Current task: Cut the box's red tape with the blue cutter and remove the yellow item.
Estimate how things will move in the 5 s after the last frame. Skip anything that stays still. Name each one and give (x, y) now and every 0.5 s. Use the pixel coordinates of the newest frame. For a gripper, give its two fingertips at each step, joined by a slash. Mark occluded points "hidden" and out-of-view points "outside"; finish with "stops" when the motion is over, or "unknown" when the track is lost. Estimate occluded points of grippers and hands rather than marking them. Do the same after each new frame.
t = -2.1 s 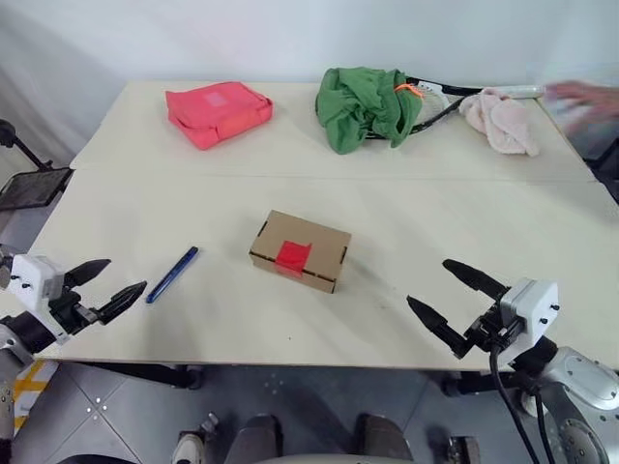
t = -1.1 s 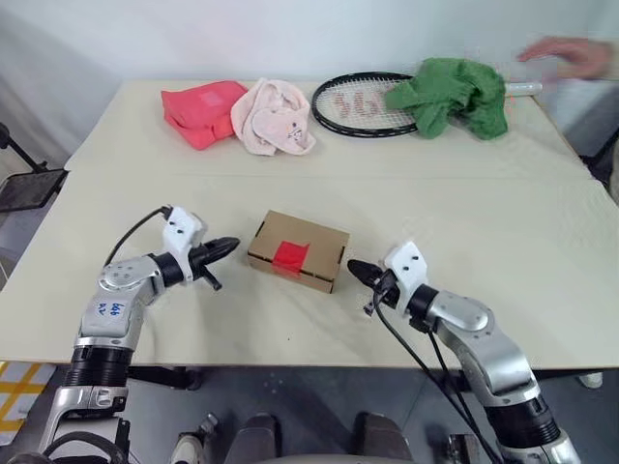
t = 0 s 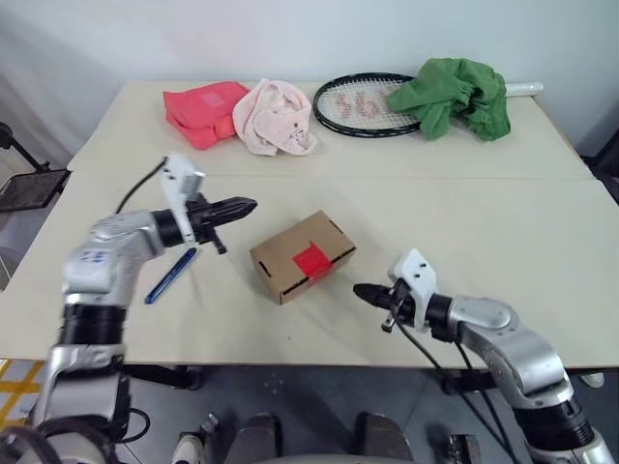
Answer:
cardboard box with red tape: (302, 257) (301, 262) (315, 267) stops
blue cutter: (171, 276) hidden (171, 276) (171, 276) (166, 277) (166, 277) (166, 277) (164, 276) (193, 289) (222, 302) (291, 333)
left gripper: (255, 201)/(256, 204) (271, 252)/(271, 256) (288, 282)/(289, 285) (232, 277)/(239, 284) (75, 290)/(112, 308) (72, 303)/(111, 319) (138, 284)/(169, 297) (153, 287)/(158, 291) (179, 297)/(182, 302) (205, 306)/(207, 314) (271, 327)/(270, 337)
right gripper: (354, 286)/(353, 289) (330, 273)/(329, 276) (343, 252)/(342, 256) (391, 241)/(386, 250) (397, 244)/(384, 302) (375, 250)/(366, 317) (376, 254)/(367, 323) (378, 257)/(367, 323) (387, 264)/(375, 328) (397, 270)/(383, 333) (421, 306)/(406, 361)

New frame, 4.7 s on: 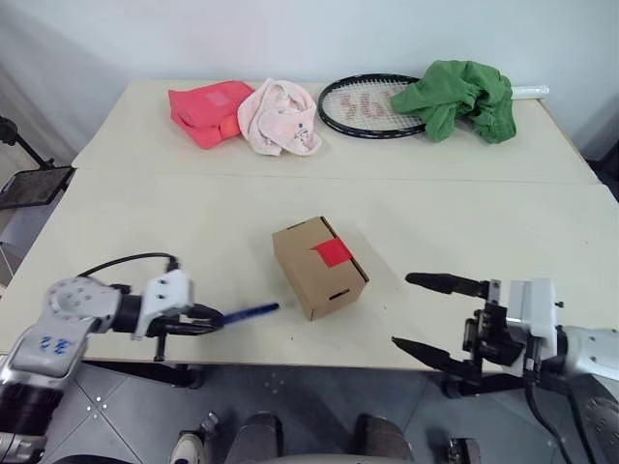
blue cutter: (242, 315) (323, 344) (330, 345) (335, 345) (335, 344) (336, 344) (347, 333) (359, 310) (360, 291) stops
left gripper: (222, 315)/(222, 325) (303, 335)/(302, 345) (309, 338)/(308, 348) (314, 340)/(313, 350) (315, 340)/(314, 349) (316, 339)/(315, 348) (324, 324)/(323, 333) (333, 297)/(329, 306) (334, 281)/(330, 290) stops
right gripper: (405, 277)/(392, 338) (432, 325)/(416, 376) (385, 334)/(379, 356) (356, 338)/(356, 343) (344, 338)/(344, 343) (333, 338)/(333, 343) (370, 321)/(365, 342) (395, 285)/(381, 311) (366, 273)/(348, 291) (356, 276)/(335, 293) (353, 278)/(332, 295)

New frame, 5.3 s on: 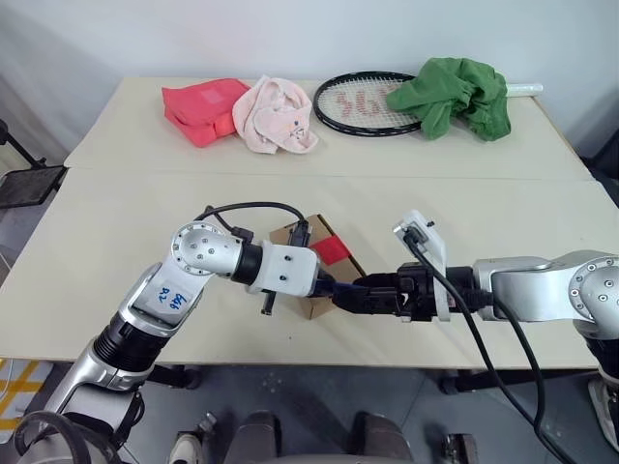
blue cutter: (360, 291) (360, 292) (358, 295) (416, 283) (443, 244) (374, 230) (368, 231) (363, 234) (363, 234) (363, 234) (367, 238)
left gripper: (336, 281)/(333, 291) (337, 278)/(333, 295) (339, 272)/(332, 301) (283, 194)/(290, 219) (304, 230)/(304, 233) (298, 241)/(298, 244) (300, 243)/(300, 246) stops
right gripper: (351, 282)/(331, 299) (340, 287)/(334, 295) (339, 289)/(335, 295) (422, 281)/(419, 288) (448, 243)/(443, 248) (372, 226)/(368, 234) (363, 226)/(359, 233) (358, 230)/(354, 237) (358, 230)/(354, 237) (358, 230)/(354, 237) (362, 234)/(359, 241)

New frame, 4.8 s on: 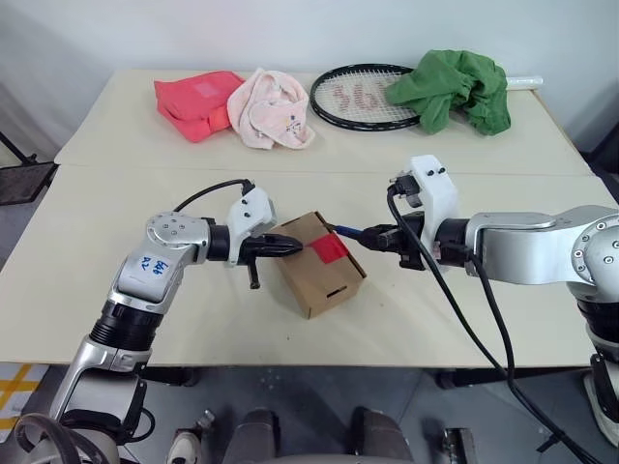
blue cutter: (366, 237) (369, 240) (370, 240) (372, 234) (371, 239) (367, 247) (363, 248) (378, 263) (411, 275) (443, 253) (469, 239)
left gripper: (303, 245)/(303, 247) (303, 245)/(303, 247) (304, 245)/(304, 247) (304, 245)/(304, 247) (304, 245)/(304, 247) (304, 245)/(304, 247) (314, 246)/(314, 250) (321, 246)/(321, 250) (324, 247)/(324, 251) (320, 247)/(320, 250) (284, 233)/(284, 237)
right gripper: (361, 233)/(358, 240) (364, 235)/(360, 242) (365, 235)/(361, 242) (367, 229)/(364, 236) (365, 234)/(362, 241) (362, 243)/(358, 250) (358, 244)/(354, 251) (372, 258)/(369, 265) (410, 270)/(406, 277) (442, 250)/(438, 256) (483, 226)/(467, 230)

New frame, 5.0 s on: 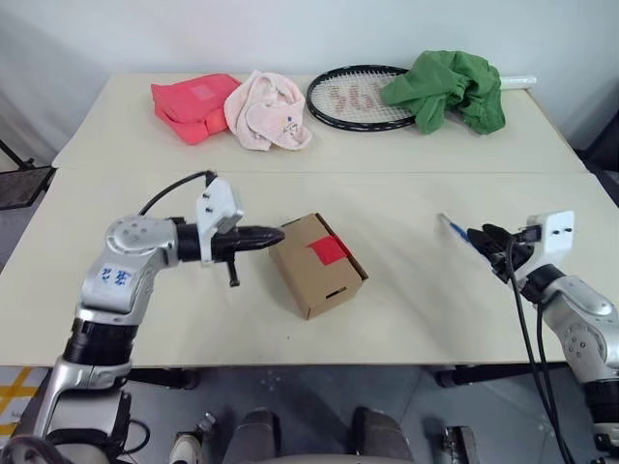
cardboard box with red tape: (315, 267) (315, 267) (315, 267) (311, 274) (319, 283) (324, 284) (326, 284) (326, 284) (328, 285) (333, 285) (338, 285)
left gripper: (284, 233)/(284, 237) (256, 251)/(256, 254) (266, 262)/(267, 265) (277, 277)/(278, 280) (281, 291)/(281, 294) (275, 293)/(275, 296) (302, 266)/(302, 269) (310, 272)/(310, 275) (318, 271)/(318, 274) stops
right gripper: (483, 226)/(467, 230) (449, 215)/(430, 235) (381, 243)/(374, 253) (347, 278)/(347, 282) (359, 295)/(359, 300) (386, 287)/(381, 296) (378, 275)/(361, 290) (353, 274)/(351, 277) (355, 278)/(354, 281) (364, 283)/(363, 286) (383, 279)/(382, 282)

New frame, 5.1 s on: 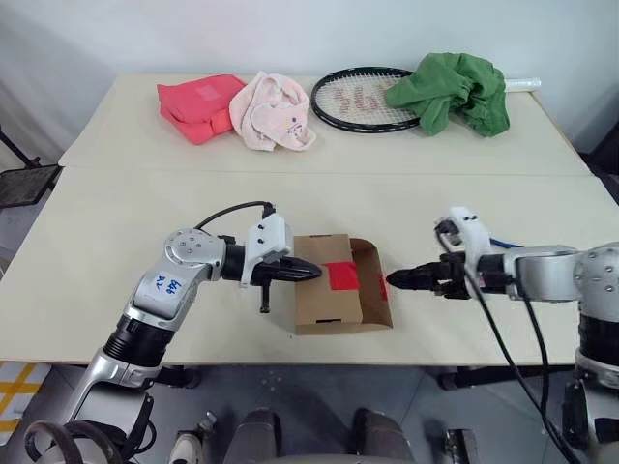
cardboard box with red tape: (339, 285) (339, 285) (338, 285) (336, 285) (341, 282) (374, 264) (387, 258) (388, 258) (390, 257) (388, 259) (388, 262)
left gripper: (321, 271)/(321, 274) (322, 272)/(322, 275) (321, 272)/(321, 275) (321, 272)/(321, 275) (324, 270)/(324, 273) (337, 262)/(337, 265) (343, 265)/(343, 267) (344, 270)/(344, 273) (344, 276)/(344, 279) (339, 279)/(339, 282) (333, 279)/(333, 282)
right gripper: (387, 277)/(386, 280) (369, 277)/(368, 280) (361, 282)/(360, 285) (356, 287)/(355, 290) (361, 287)/(360, 290) (399, 262)/(398, 266) (411, 253)/(410, 257) (412, 249)/(411, 253) stops

